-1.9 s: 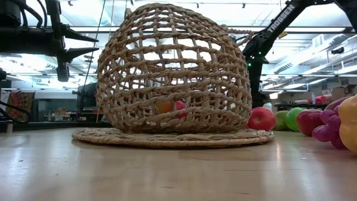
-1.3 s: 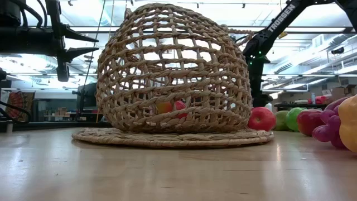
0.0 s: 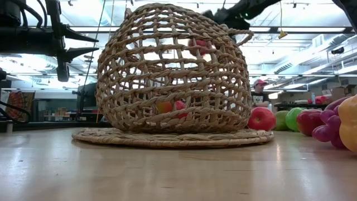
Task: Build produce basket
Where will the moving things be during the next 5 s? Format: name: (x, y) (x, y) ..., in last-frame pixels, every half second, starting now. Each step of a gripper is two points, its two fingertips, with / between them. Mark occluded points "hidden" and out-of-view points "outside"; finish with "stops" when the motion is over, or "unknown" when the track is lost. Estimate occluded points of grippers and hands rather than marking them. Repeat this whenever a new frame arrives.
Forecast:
red apple: (199, 46) (180, 17) (170, 22) (175, 42) (164, 60) (166, 70) (173, 85) (191, 101) (210, 102) (216, 104) (218, 104)
red and yellow fruit: (171, 110) (171, 110) (171, 110) (171, 110) (171, 110) (171, 110) (167, 110) (163, 111) (165, 111) stops
robot's right gripper: (189, 35)/(196, 53) outside/(170, 21) (159, 12)/(168, 35) (161, 29)/(173, 50) (150, 50)/(165, 71) (151, 59)/(166, 78) (154, 65)/(170, 83) (151, 56)/(169, 80) (146, 18)/(159, 46) (172, 15)/(183, 35) (198, 8)/(209, 21)

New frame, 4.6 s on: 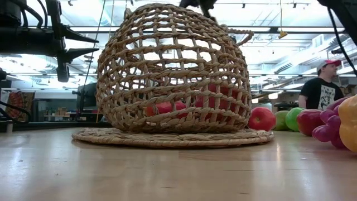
dark red apple: (311, 122) (311, 122) (311, 122) (311, 122) (311, 122) (311, 122) (311, 122) (309, 123) (301, 110) (288, 80) (270, 25)
robot's right gripper: (177, 14)/(189, 33) (203, 7)/(216, 20) (240, 25)/(256, 35) (257, 36)/(276, 49) (270, 59)/(287, 68) (303, 87)/(318, 90) (297, 105)/(313, 104) (307, 123)/(324, 122) (306, 124)/(318, 124) (291, 77)/(295, 90) outside

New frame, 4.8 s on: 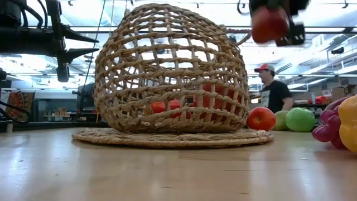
dark red apple: (270, 25) hidden hidden hidden hidden hidden hidden hidden (156, 1) (159, 23) (162, 45)
robot's right gripper: (270, 9)/(275, 38) outside outside outside outside outside outside outside outside/(162, 15) (166, 21)/(165, 20) (168, 37)/(163, 36)

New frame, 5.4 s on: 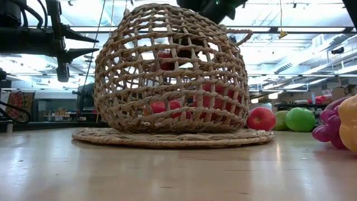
dark red apple: (165, 63) (162, 72) (158, 88) (154, 104) (148, 112) (145, 113) stops
robot's right gripper: (169, 68)/(165, 66) (162, 74)/(164, 75) (157, 70)/(164, 75) (170, 84)/(180, 86) (165, 77)/(177, 84) (153, 40)/(164, 47) (184, 47)/(199, 52) (216, 69)/(230, 72) (247, 95)/(260, 95) (279, 109)/(290, 106) (283, 109)/(294, 105)

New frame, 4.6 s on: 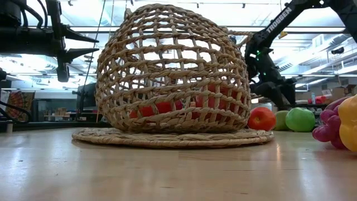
robot's right gripper: (283, 109)/(294, 105) (283, 109)/(294, 105) (246, 109)/(258, 114) (228, 105)/(243, 113) (221, 106)/(237, 113) (223, 114)/(241, 120) (220, 113)/(237, 121) (230, 112)/(246, 117) (232, 105)/(244, 111) (244, 95)/(242, 105) (244, 106)/(227, 108)

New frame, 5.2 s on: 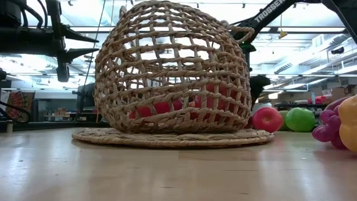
dark red apple: (244, 121) (244, 121) (242, 120) (234, 105) (213, 64) (192, 11) hidden hidden hidden hidden hidden
bright red round apple: (267, 120) (275, 120) stops
robot's right gripper: (249, 111)/(232, 113) (252, 121)/(235, 122) (249, 122)/(233, 122) (240, 106)/(228, 106) (216, 70)/(213, 72) (193, 1)/(193, 18) outside outside outside outside outside

